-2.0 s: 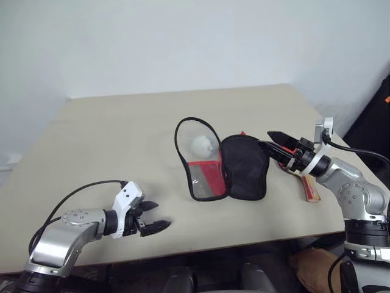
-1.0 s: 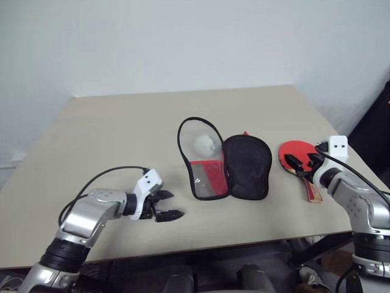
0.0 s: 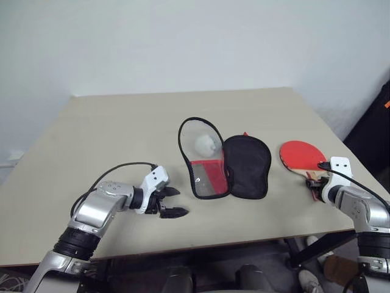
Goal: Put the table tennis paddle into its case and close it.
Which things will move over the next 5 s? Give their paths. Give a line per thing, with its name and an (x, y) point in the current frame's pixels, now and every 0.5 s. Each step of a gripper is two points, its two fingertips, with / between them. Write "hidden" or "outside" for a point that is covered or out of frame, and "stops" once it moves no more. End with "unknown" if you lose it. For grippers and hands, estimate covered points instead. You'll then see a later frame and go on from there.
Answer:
red table tennis paddle: (304, 164) (308, 127) (282, 130) (263, 144) (244, 158) (246, 158) (246, 159) stops
red and black paddle case: (224, 162) (224, 162) (225, 162) (225, 162) (226, 161) (227, 161) (228, 160) (229, 160) (242, 159) (246, 163) (249, 164)
left gripper: (189, 211)/(181, 193) (190, 209)/(182, 190) (192, 208)/(184, 190) (193, 208)/(185, 189) (194, 208)/(186, 189) (194, 208)/(186, 189) (194, 208)/(186, 189) (200, 202)/(190, 185) (239, 186)/(226, 172) (242, 183)/(228, 175) (247, 174)/(239, 173)
right gripper: (306, 181)/(316, 179) (302, 149)/(312, 147) (278, 153)/(288, 151) (261, 166)/(271, 164) (245, 179)/(255, 176) (243, 178)/(254, 175) (241, 174)/(256, 172) (250, 147)/(269, 150) (278, 117)/(288, 121) (301, 109)/(307, 113) (300, 113)/(307, 119)

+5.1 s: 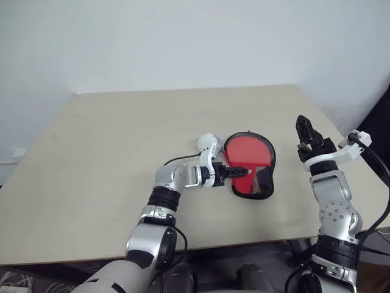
red table tennis paddle: (249, 159) (254, 162) (248, 172) (231, 190) (226, 194) stops
red and black paddle case: (249, 164) (255, 167) (249, 178) (232, 198) (227, 202) stops
white and blue plush zipper charm: (209, 145) (210, 144) (209, 146) (201, 154) (196, 158) (196, 158) (196, 158) (196, 158) (194, 159) (194, 159) (197, 150)
left gripper: (249, 172)/(243, 172) (251, 182)/(246, 182) (237, 192)/(233, 193) (211, 212)/(208, 212) (205, 216)/(201, 215) (214, 208)/(206, 205) (235, 204)/(222, 185) (236, 207)/(224, 186) (237, 205)/(225, 185) stops
right gripper: (299, 115)/(305, 120) (300, 119)/(306, 125) (297, 123)/(306, 131) (290, 127)/(302, 138) (287, 128)/(300, 139) (276, 129)/(290, 137) (244, 129)/(261, 132) (201, 139)/(216, 137) (186, 155)/(198, 150) (191, 156)/(199, 152) (200, 144)/(205, 142)

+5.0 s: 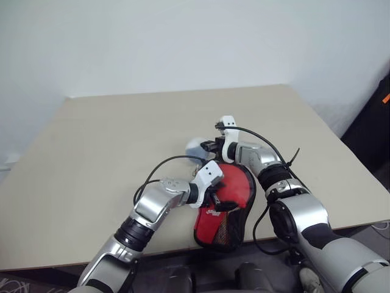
white and blue plush zipper charm: (197, 150) (234, 142) (274, 153) (288, 185) (289, 209) (275, 229) (259, 252) (251, 264) (240, 229) (238, 224) (237, 219)
left gripper: (238, 204)/(225, 185) (240, 204)/(227, 185) (242, 203)/(229, 186) (244, 206)/(231, 187) (246, 209)/(232, 189) (246, 209)/(234, 189) (246, 210)/(234, 190) (244, 210)/(231, 190) (243, 210)/(231, 190) (234, 199)/(222, 184) (226, 189)/(213, 178)
right gripper: (200, 144)/(205, 142) (237, 139)/(240, 137) (280, 150)/(283, 149) (294, 183)/(298, 182) (295, 211)/(302, 209) (280, 236)/(289, 230) (267, 262)/(275, 253) (260, 273)/(269, 264) (246, 228)/(255, 223) (244, 219)/(254, 215) (242, 211)/(253, 207)

